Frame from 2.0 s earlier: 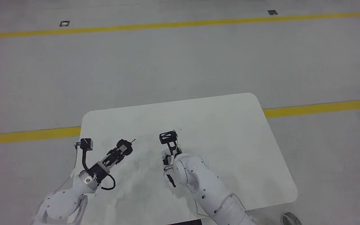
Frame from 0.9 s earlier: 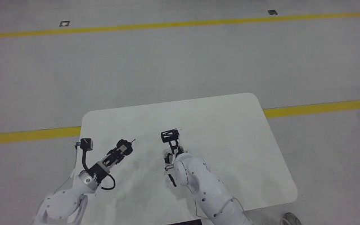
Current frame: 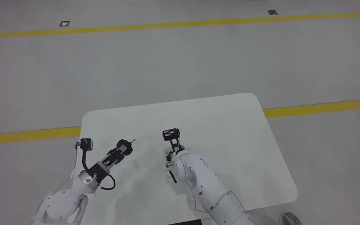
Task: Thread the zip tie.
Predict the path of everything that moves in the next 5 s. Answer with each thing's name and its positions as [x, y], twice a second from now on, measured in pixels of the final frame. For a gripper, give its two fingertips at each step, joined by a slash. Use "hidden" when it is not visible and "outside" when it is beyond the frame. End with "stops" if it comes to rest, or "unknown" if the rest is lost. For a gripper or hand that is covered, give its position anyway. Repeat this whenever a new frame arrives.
black zip tie: [128, 145] [128, 145] [128, 145] [128, 145] [128, 145] [128, 145] [128, 145] [128, 145] [129, 146] [137, 157] [137, 156]
black zip tie: hidden hidden hidden hidden hidden hidden hidden [182, 138] [179, 135] [171, 133] [164, 135]
left gripper: [130, 144]/[131, 146] [130, 144]/[131, 146] [130, 144]/[131, 146] [130, 144]/[131, 146] [130, 144]/[131, 146] [130, 144]/[131, 146] [130, 144]/[131, 146] [130, 144]/[131, 146] [130, 144]/[132, 146] [138, 155]/[139, 157] [138, 154]/[139, 155]
right gripper: [169, 155]/[182, 151] [169, 155]/[181, 152] [170, 155]/[178, 153] [172, 155]/[175, 154] [174, 154]/[175, 154] [178, 152]/[179, 152] [180, 144]/[181, 145] [179, 137]/[179, 139] [177, 135]/[177, 137] [168, 133]/[168, 135] [161, 134]/[162, 137]

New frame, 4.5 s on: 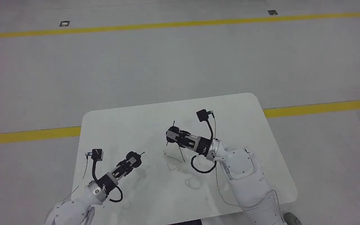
black zip tie: [171, 133] [164, 135] [158, 137] [156, 138] [155, 137] [149, 137] [148, 140] [147, 142] stops
right gripper: [168, 133]/[168, 135] [161, 134]/[162, 137] [155, 136]/[156, 138] [153, 137]/[154, 139] [152, 136]/[154, 137] [146, 136]/[147, 135] [145, 138]/[147, 137] stops

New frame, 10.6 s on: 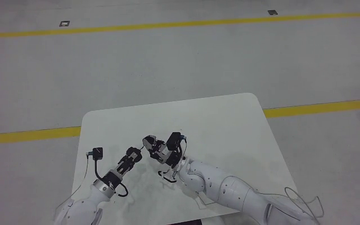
black zip tie: [137, 152] [137, 152] [136, 152] [136, 152] [135, 152] [135, 152] [136, 151] [135, 150] [137, 150] [143, 151] [146, 147]
black zip tie: [146, 143] [145, 143] [144, 144] [145, 143] [145, 143] [143, 145] [143, 145] [142, 143] [145, 142] [151, 143] [151, 136]
left gripper: [138, 150]/[139, 151] [139, 150]/[140, 151] [138, 149]/[139, 151] [138, 149]/[139, 151] [137, 150]/[138, 151] [137, 149]/[138, 151] [137, 148]/[138, 150] [137, 147]/[138, 149] [139, 147]/[140, 149] [145, 150]/[146, 151] [148, 145]/[149, 146]
right gripper: [142, 140]/[144, 139] [142, 141]/[143, 139] [141, 142]/[143, 140] [141, 141]/[143, 140] [141, 141]/[143, 140] [139, 142]/[141, 141] [139, 142]/[141, 141] [137, 145]/[147, 134] [146, 152]/[161, 133] [151, 152]/[169, 132] [157, 157]/[175, 133]

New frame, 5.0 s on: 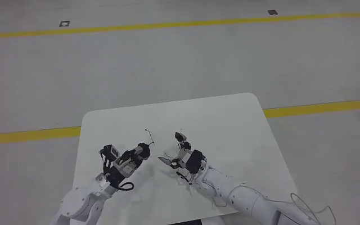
black zip tie: [151, 136] [149, 134] [149, 135] [147, 136] [148, 134] [149, 134] [149, 134] [152, 135] [157, 140] stops
right gripper: [157, 157]/[175, 133] [159, 157]/[177, 132] [154, 150]/[166, 132] [153, 148]/[160, 138] [154, 146]/[159, 139] [154, 143]/[157, 140] [155, 141]/[155, 140] [155, 142]/[155, 141] [156, 143]/[156, 142] [159, 144]/[159, 143] [162, 144]/[162, 143]

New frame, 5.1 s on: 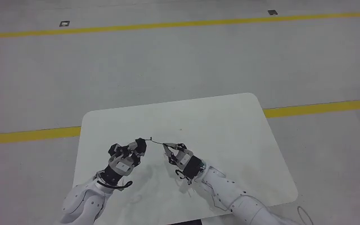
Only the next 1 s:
right gripper: [163, 144]/[163, 143] [164, 145]/[164, 143] [173, 152]/[190, 130]

